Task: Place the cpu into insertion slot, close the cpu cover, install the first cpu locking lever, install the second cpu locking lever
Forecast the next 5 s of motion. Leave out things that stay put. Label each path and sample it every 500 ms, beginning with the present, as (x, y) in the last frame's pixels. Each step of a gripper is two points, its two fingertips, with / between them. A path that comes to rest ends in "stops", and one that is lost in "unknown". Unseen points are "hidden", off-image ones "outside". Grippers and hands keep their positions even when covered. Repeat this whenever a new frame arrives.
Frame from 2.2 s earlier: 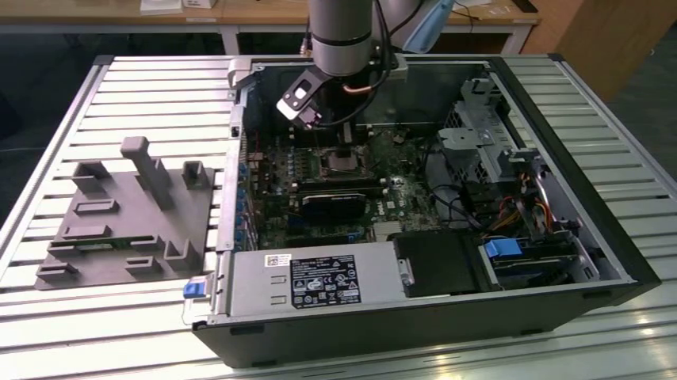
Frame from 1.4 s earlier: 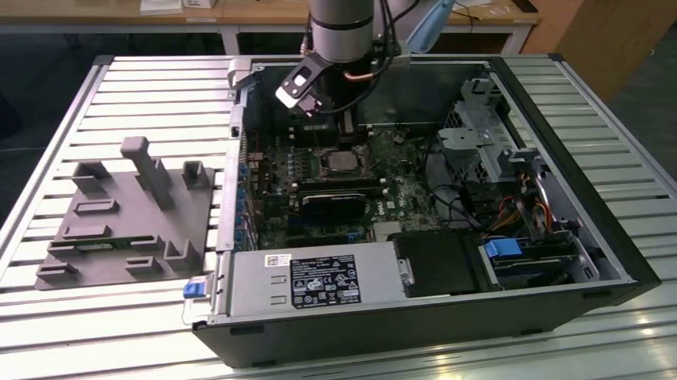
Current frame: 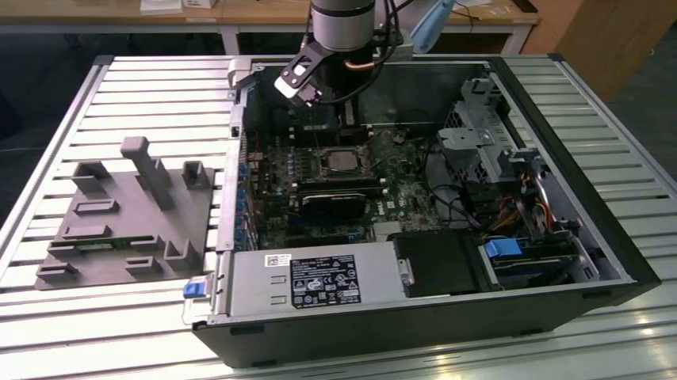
gripper: (347, 142)/(347, 142) (347, 142)/(347, 142) (347, 142)/(347, 142) (347, 141)/(347, 141) (348, 138)/(348, 138) (348, 137)/(348, 137) (351, 137)/(351, 137) (358, 137)/(358, 137) (367, 137)/(367, 136) (378, 136)/(378, 136) (387, 136)/(387, 135)

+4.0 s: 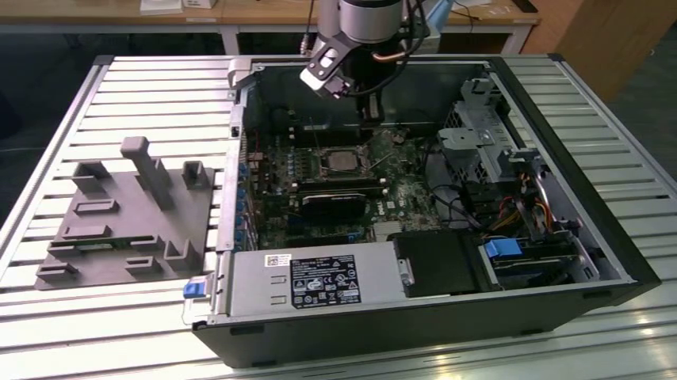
gripper: (367, 137)/(367, 136) (378, 136)/(378, 136) (387, 136)/(387, 135) (396, 135)/(396, 135) (404, 135)/(404, 135) (405, 136)/(405, 136) (405, 139)/(405, 139) (405, 141)/(405, 141) (405, 142)/(405, 142) (403, 142)/(403, 142) (395, 143)/(395, 143)

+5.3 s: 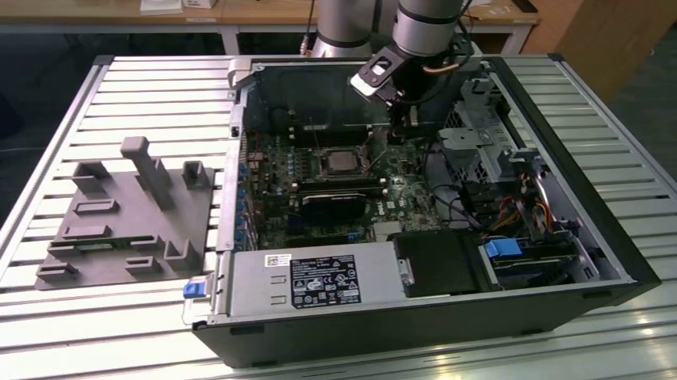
metal CPU locking lever: (377, 159) (375, 159) (372, 158) (368, 156) (364, 156) (361, 156) (360, 156) (358, 157) (355, 158) stops
gripper: (395, 143)/(395, 143) (393, 143)/(393, 143) (387, 144)/(387, 144) (378, 144)/(378, 144) (372, 144)/(372, 144) (368, 144)/(368, 144) (367, 144)/(367, 144) (365, 145)/(365, 145) (361, 146)/(361, 146) (356, 149)/(356, 149) (353, 152)/(353, 152)

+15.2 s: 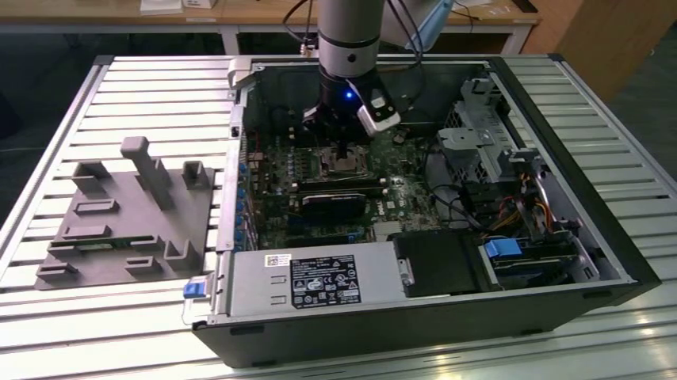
gripper: (343, 155)/(343, 155) (343, 157)/(343, 157) (343, 159)/(342, 159) (339, 159)/(338, 159) (334, 160)/(334, 160) (333, 160)/(333, 160) stops

